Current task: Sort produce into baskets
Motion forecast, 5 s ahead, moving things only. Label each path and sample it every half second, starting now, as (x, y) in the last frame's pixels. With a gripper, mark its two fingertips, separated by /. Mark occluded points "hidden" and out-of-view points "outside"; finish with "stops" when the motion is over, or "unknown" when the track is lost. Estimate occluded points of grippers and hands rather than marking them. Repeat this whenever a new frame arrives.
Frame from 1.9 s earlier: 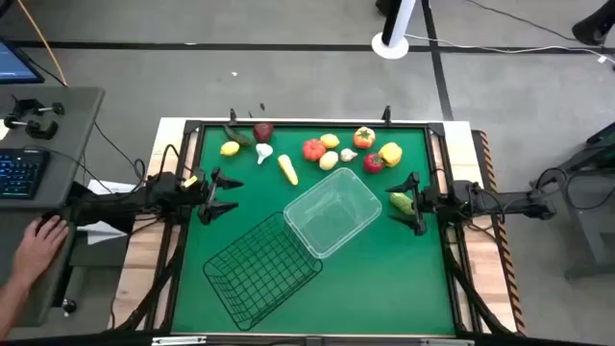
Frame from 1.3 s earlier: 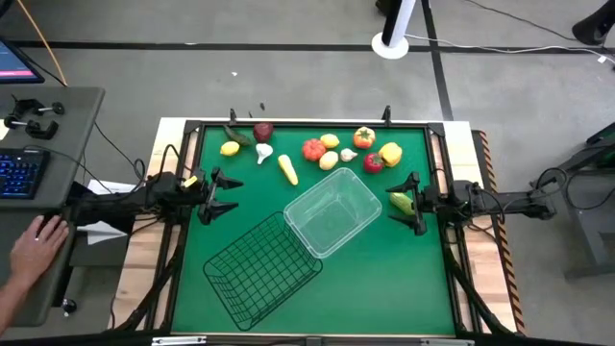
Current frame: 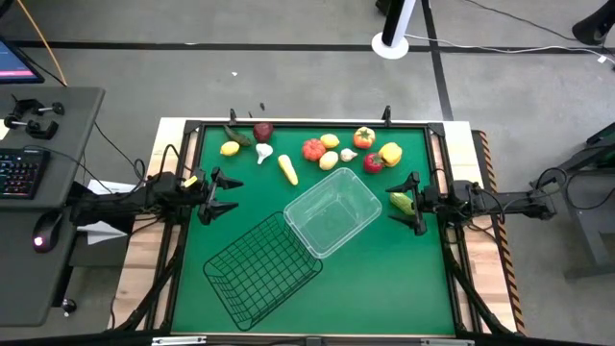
large white garlic: (263, 152) (263, 152) (263, 152) (263, 152) (263, 152) (262, 153) (259, 153) (254, 158) (263, 215) (274, 269) (284, 255)
robot's left gripper: (244, 186)/(239, 205) (243, 185)/(237, 203) (238, 150)/(235, 155) (251, 150)/(268, 152) (250, 150)/(269, 153) (252, 150)/(270, 154) (257, 149)/(267, 153) (258, 135)/(265, 143) (267, 211)/(268, 220) (270, 261)/(274, 280) (251, 178)/(266, 189)

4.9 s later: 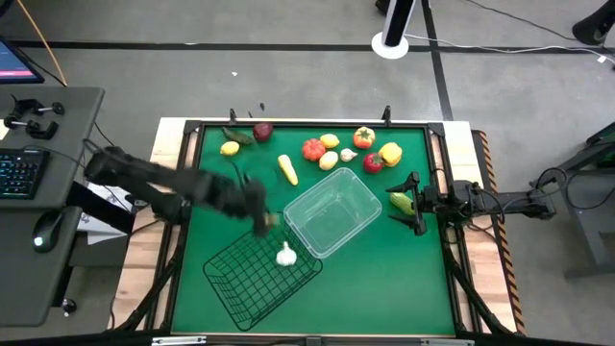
large white garlic: (285, 256) (281, 251) (276, 247) stops
yellow corn cob: (287, 169) (287, 169) (287, 169) (287, 169) (289, 170) (279, 181) (258, 256) (284, 263) stops
robot's left gripper: (256, 202)/(270, 216) (273, 148)/(288, 150) (278, 158)/(294, 158) (281, 170)/(297, 167) (288, 169)/(292, 168) (277, 183)/(281, 186) (256, 252)/(262, 262) (262, 201)/(274, 212) (239, 121)/(255, 117) (226, 132)/(242, 130) (229, 141)/(244, 137)

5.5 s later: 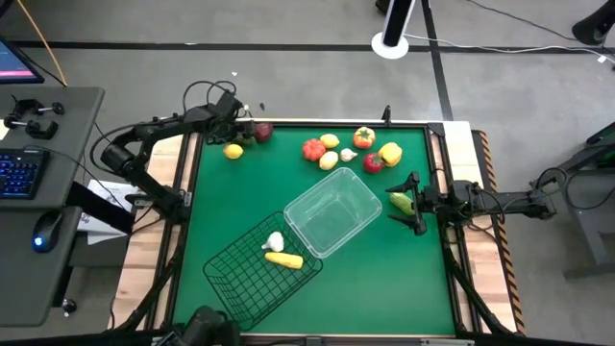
yellow lemon: (233, 151) (235, 155) (234, 158) (235, 156) (235, 153) (237, 157) (262, 171) (303, 189) (324, 227) (320, 233) (317, 233)
robot's left gripper: (233, 140)/(247, 138) (224, 154)/(240, 157) (228, 158)/(243, 157) (226, 164)/(242, 162) (229, 151)/(244, 153) (232, 152)/(244, 155) (254, 140)/(261, 141) (306, 185)/(310, 191) (324, 175)/(330, 192) (237, 133)/(254, 140) (225, 139)/(241, 139)

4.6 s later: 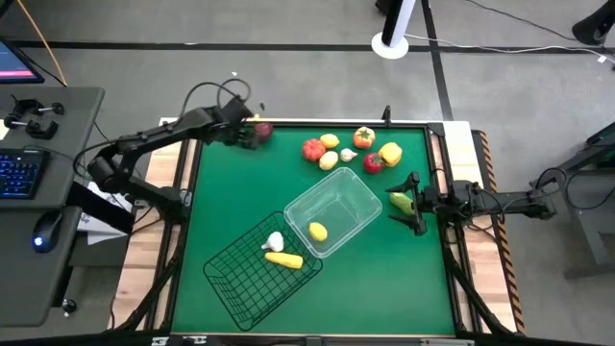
dark green cucumber: hidden hidden (240, 137) (241, 138) (242, 140) (242, 142) (243, 143) (244, 144) (244, 146) (244, 155) (242, 169)
robot's left gripper: (230, 137)/(247, 141) (225, 140)/(239, 139) (231, 135)/(231, 135) (238, 131)/(238, 131) (242, 135)/(242, 135) (242, 154)/(242, 154) (247, 149)/(247, 149) (244, 135)/(244, 135) (249, 147)/(249, 147) (254, 171)/(254, 171) (266, 170)/(266, 170)

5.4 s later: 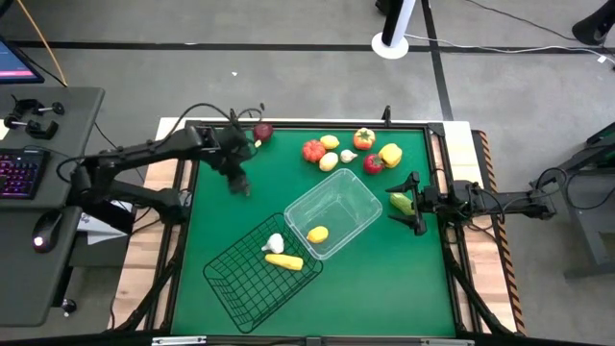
dark green cucumber: (240, 180) (240, 180) (239, 180) (237, 181) hidden (288, 185) (290, 184) (292, 184) (272, 223) (264, 259) (272, 278)
robot's left gripper: (240, 172)/(244, 180) (239, 175)/(234, 192) (243, 178)/(235, 194) (242, 176)/(241, 180) (279, 154)/(281, 158) (297, 176)/(297, 181) (297, 176)/(298, 181) (297, 175)/(298, 181) (296, 190)/(295, 195) (262, 261)/(263, 269) (282, 209)/(286, 222)

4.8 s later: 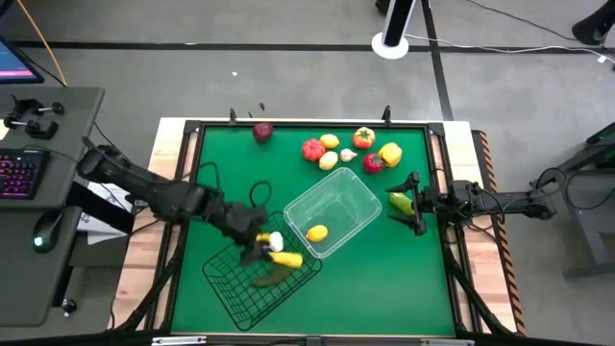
light green gourd: (405, 205) (405, 205) (405, 205) (405, 205) (405, 205) (405, 205) (405, 205) (406, 206) (383, 173) (350, 157) (306, 188)
robot's left gripper: (269, 245)/(273, 258) (287, 159)/(291, 174) (275, 127)/(279, 143) (269, 95)/(279, 105) (268, 93)/(278, 102) (264, 111)/(272, 125) (262, 106)/(270, 121) (264, 101)/(273, 115) (265, 96)/(274, 109) stops
robot's right gripper: (389, 215)/(386, 192) (389, 215)/(386, 192) (439, 167)/(429, 149) (394, 156)/(396, 153) (389, 163)/(404, 162) (397, 192)/(416, 193) (395, 201)/(413, 196) (397, 207)/(413, 199) (400, 183)/(405, 180) (348, 160)/(350, 156) (284, 213)/(281, 206)

